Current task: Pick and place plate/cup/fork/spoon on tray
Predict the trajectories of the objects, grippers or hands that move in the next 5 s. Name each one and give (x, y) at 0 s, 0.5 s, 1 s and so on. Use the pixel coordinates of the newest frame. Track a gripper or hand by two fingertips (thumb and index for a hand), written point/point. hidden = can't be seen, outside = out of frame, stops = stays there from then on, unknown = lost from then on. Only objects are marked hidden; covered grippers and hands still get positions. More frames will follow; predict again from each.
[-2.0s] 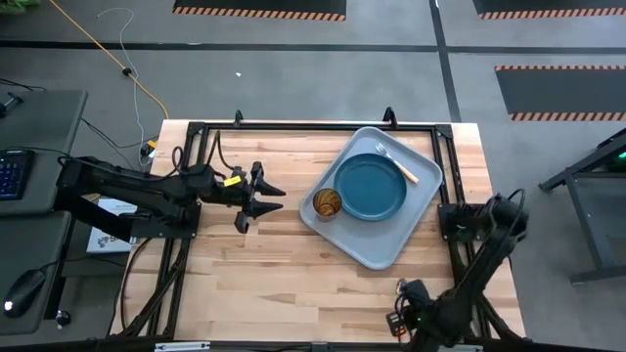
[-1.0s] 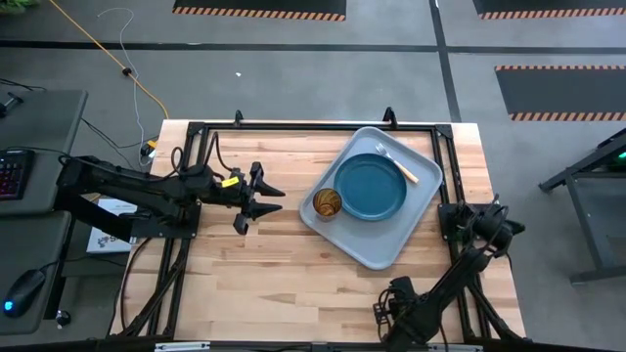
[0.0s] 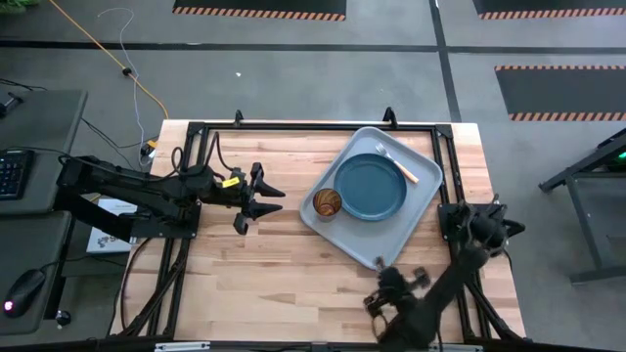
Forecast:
orange-handled spoon: (387, 278) hidden (390, 149) (397, 155) (395, 157) (391, 161) (388, 166) (391, 167) stops
robot's left gripper: (286, 196)/(283, 207) (284, 208)/(280, 218) (281, 215)/(277, 226) (286, 210)/(284, 221) stops
robot's right gripper: (388, 274)/(388, 273) (365, 184)/(365, 184) (389, 137)/(389, 137) (398, 151)/(398, 151) (394, 155)/(394, 155) (387, 156)/(387, 156) (381, 164)/(381, 164) (388, 169)/(388, 169) stops

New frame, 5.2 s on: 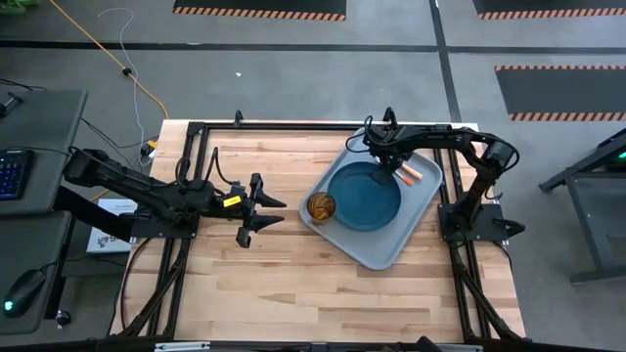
robot's left gripper: (287, 207)/(285, 218) (287, 207)/(285, 218) (287, 207)/(285, 218) (287, 208)/(285, 219) (279, 197)/(277, 208) (260, 191)/(259, 198) (252, 179)/(252, 179) (244, 172)/(244, 172) (248, 193)/(248, 193) (246, 206)/(246, 206) (247, 203)/(247, 203)
robot's right gripper: (388, 168)/(388, 168) (387, 169)/(391, 164) (385, 159)/(389, 155) (366, 158)/(368, 153) (363, 184)/(363, 176) (365, 184)/(365, 177) (371, 183)/(371, 179) (380, 182)/(380, 181) (381, 181)/(381, 181) (389, 178)/(389, 178) (399, 190)/(399, 190)

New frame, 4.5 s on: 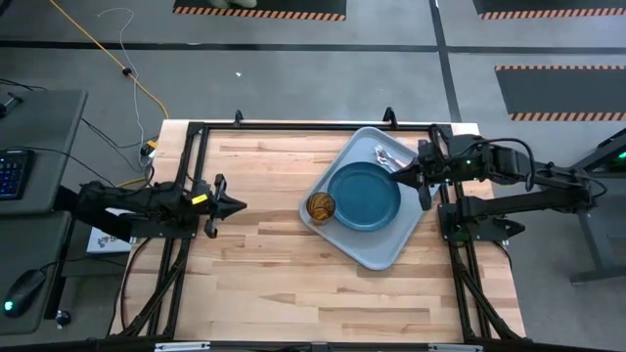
passerby's left hand: outside outside outside (446, 75)/(440, 84) (564, 201)/(554, 212) (620, 277)/(606, 287) outside outside outside outside outside
robot's right gripper: (389, 178)/(389, 178) (399, 190)/(399, 190) (405, 194)/(405, 194) (398, 201)/(398, 201) (394, 214)/(394, 214) stops

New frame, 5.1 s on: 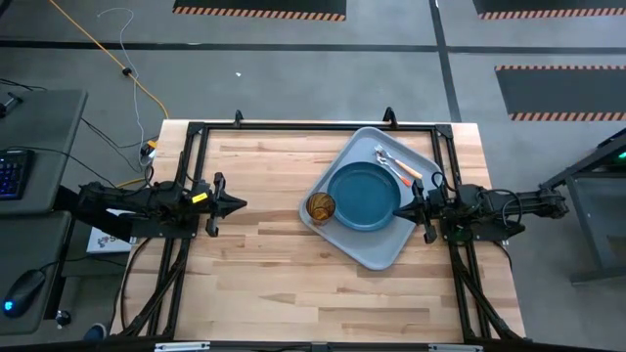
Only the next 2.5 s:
operator's hand: outside (0, 306)/(10, 288) (0, 293)/(14, 276) (1, 291)/(22, 273) (0, 290)/(16, 272) (0, 290)/(15, 273)

